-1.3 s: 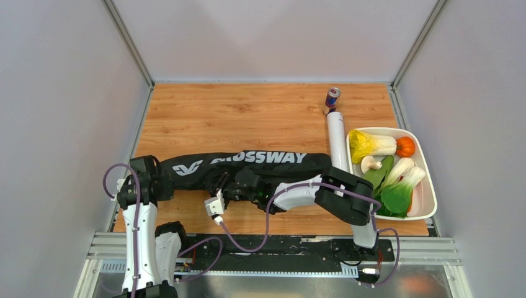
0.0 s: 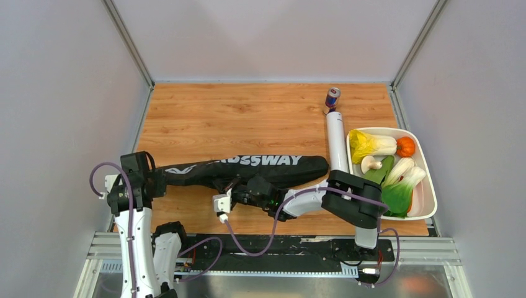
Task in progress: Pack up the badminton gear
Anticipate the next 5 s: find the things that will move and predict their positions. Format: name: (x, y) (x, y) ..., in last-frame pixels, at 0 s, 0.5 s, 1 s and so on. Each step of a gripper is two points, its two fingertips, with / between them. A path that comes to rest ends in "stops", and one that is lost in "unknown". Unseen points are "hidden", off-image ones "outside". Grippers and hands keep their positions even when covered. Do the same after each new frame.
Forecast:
black Crossway racket bag: (234, 171) (225, 161) (207, 150) (204, 148) (208, 149) (211, 150) (210, 151) (194, 144) (185, 136) (207, 148) (208, 149)
robot's left gripper: (164, 180)/(164, 180) (146, 167)/(146, 167) (127, 158)/(127, 158) (119, 154)/(119, 154) (123, 156)/(123, 156) (131, 157)/(131, 157) (133, 156)/(133, 156) (119, 122)/(124, 107) (137, 119)/(146, 107) (159, 148)/(168, 139) (165, 152)/(177, 144)
robot's right gripper: (214, 181)/(214, 181) (245, 165)/(245, 165) (286, 142)/(286, 142) (297, 139)/(297, 139) (290, 141)/(298, 137) (249, 172)/(255, 149) (233, 152)/(235, 141) (225, 147)/(225, 146) (218, 144)/(218, 144) (223, 150)/(225, 150) (231, 134)/(246, 131)

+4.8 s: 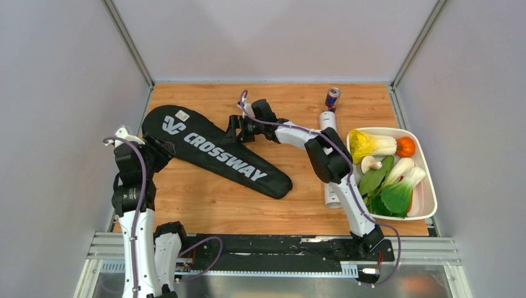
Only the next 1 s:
robot's left gripper: (161, 153)/(171, 144) (181, 147)/(194, 143) (197, 158)/(208, 159)
robot's right gripper: (223, 141)/(235, 140) (258, 126)/(277, 118) (295, 156)/(316, 148)

